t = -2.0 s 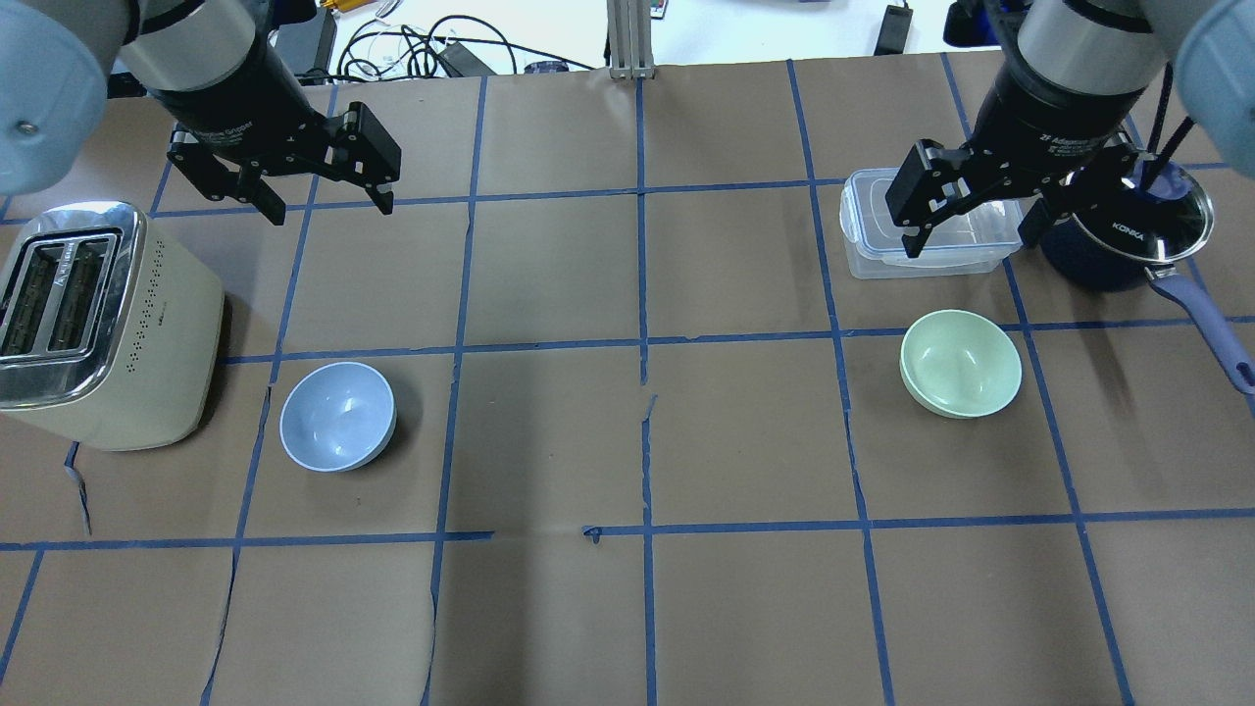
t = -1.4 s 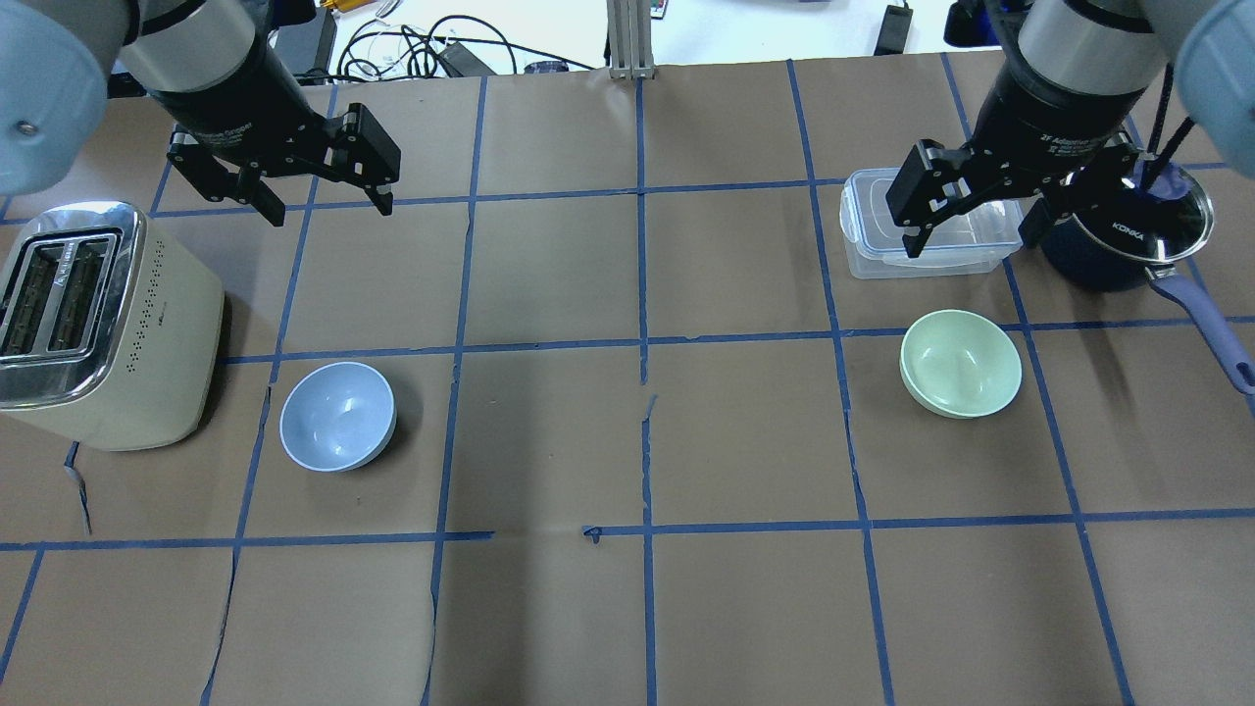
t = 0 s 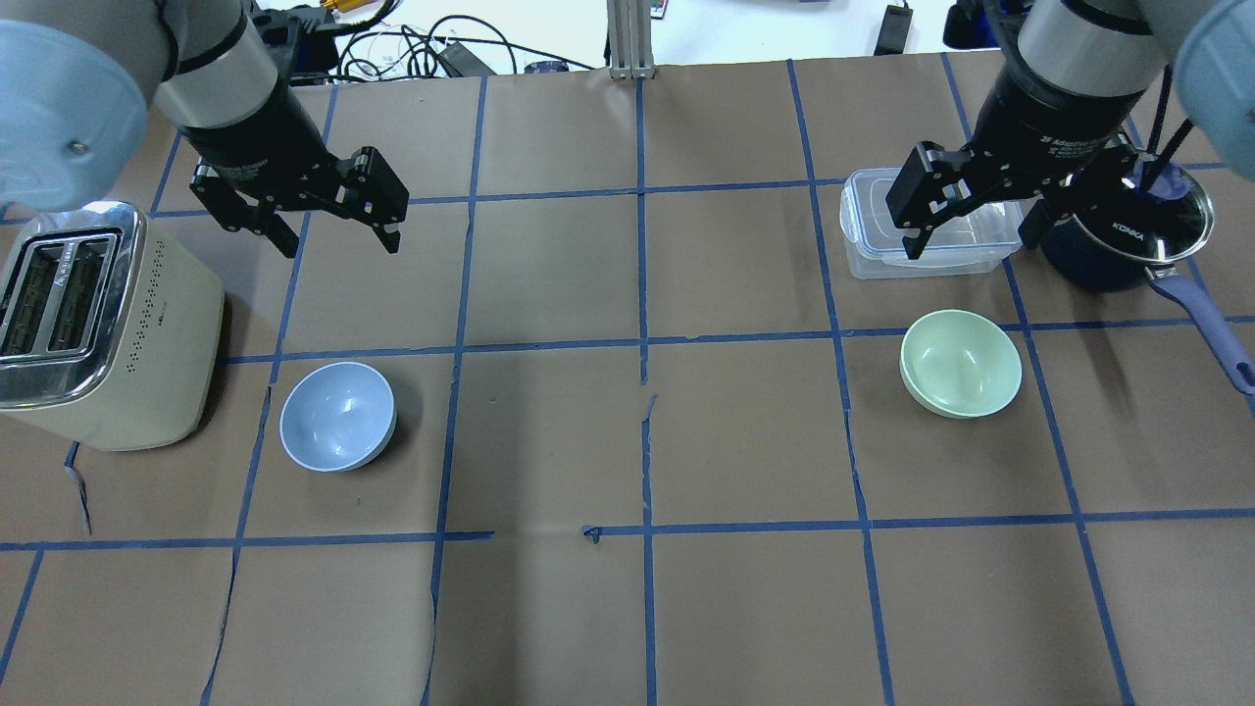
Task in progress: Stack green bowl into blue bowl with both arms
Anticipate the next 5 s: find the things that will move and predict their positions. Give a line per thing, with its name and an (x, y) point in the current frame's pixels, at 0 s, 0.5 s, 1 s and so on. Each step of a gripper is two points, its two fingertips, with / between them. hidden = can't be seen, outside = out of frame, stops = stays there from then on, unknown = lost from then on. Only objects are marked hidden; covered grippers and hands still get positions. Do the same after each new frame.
blue bowl: (337, 416) (337, 416) (337, 416) (332, 414) (349, 387) (418, 355) (527, 338) (605, 325) (639, 318) stops
green bowl: (961, 363) (961, 363) (961, 363) (961, 363) (961, 363) (961, 363) (961, 363) (961, 363) (961, 363) (981, 325) (984, 310)
robot's left gripper: (295, 250)/(388, 247) (332, 348)/(412, 347) (360, 405)/(430, 411) (372, 416)/(406, 420) (395, 392)/(399, 392) (467, 348)/(471, 348) (582, 329)/(586, 329) (669, 322)/(673, 322) (662, 312)/(701, 313) (587, 249)/(664, 246) (497, 224)/(585, 222)
robot's right gripper: (912, 250)/(1019, 242) (912, 251)/(1019, 242) (921, 253)/(1028, 245) (941, 264)/(1040, 263) (931, 277)/(1019, 280) (906, 297)/(985, 299) (893, 314)/(967, 317) (886, 324)/(958, 326) (894, 327)/(943, 329) (920, 324)/(924, 324) (926, 301)/(931, 301)

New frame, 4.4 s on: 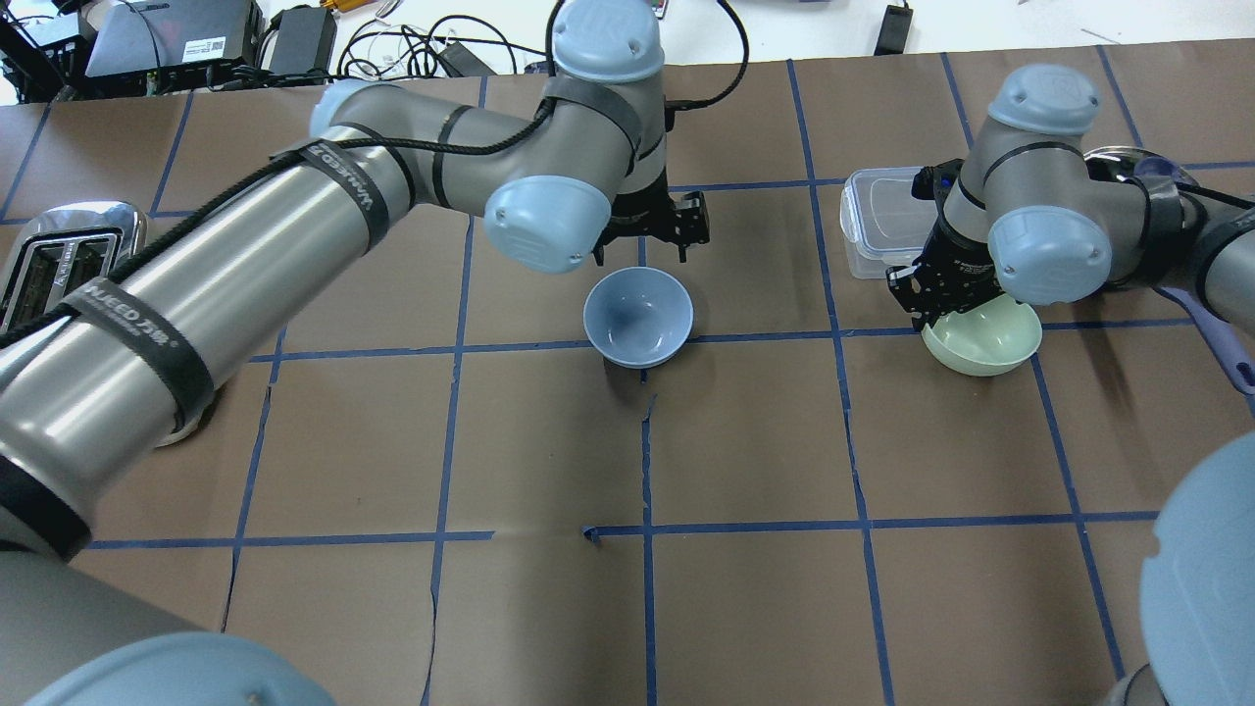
green bowl: (980, 328) (984, 312) (980, 298) (893, 284) hidden hidden hidden hidden hidden hidden (637, 308)
robot's left gripper: (604, 255)/(680, 253) (506, 228)/(592, 225) (448, 221)/(543, 220) (332, 209)/(431, 198) (325, 207)/(423, 198) stops
robot's right gripper: (919, 324)/(923, 325) (925, 305)/(930, 305) (919, 288)/(923, 288) (833, 273)/(837, 273) (724, 275)/(728, 274) (625, 269)/(629, 268) (600, 289)/(603, 287) (597, 295)/(603, 294) (580, 281)/(641, 264) (674, 238)/(751, 228) (787, 223)/(874, 219)

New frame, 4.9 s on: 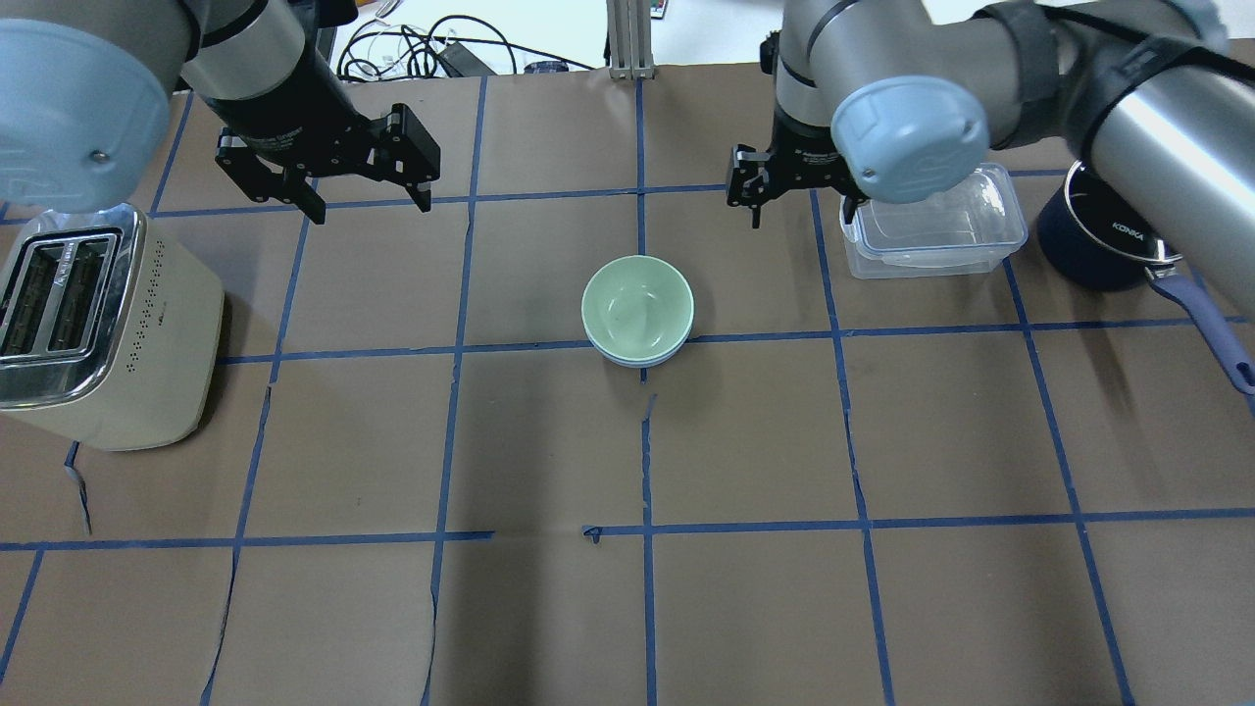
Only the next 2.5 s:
robot's right gripper: (758, 221)/(842, 218) (842, 229)/(936, 226) (886, 238)/(990, 238) (879, 243)/(982, 244) (880, 248)/(984, 249) (883, 256)/(989, 256)

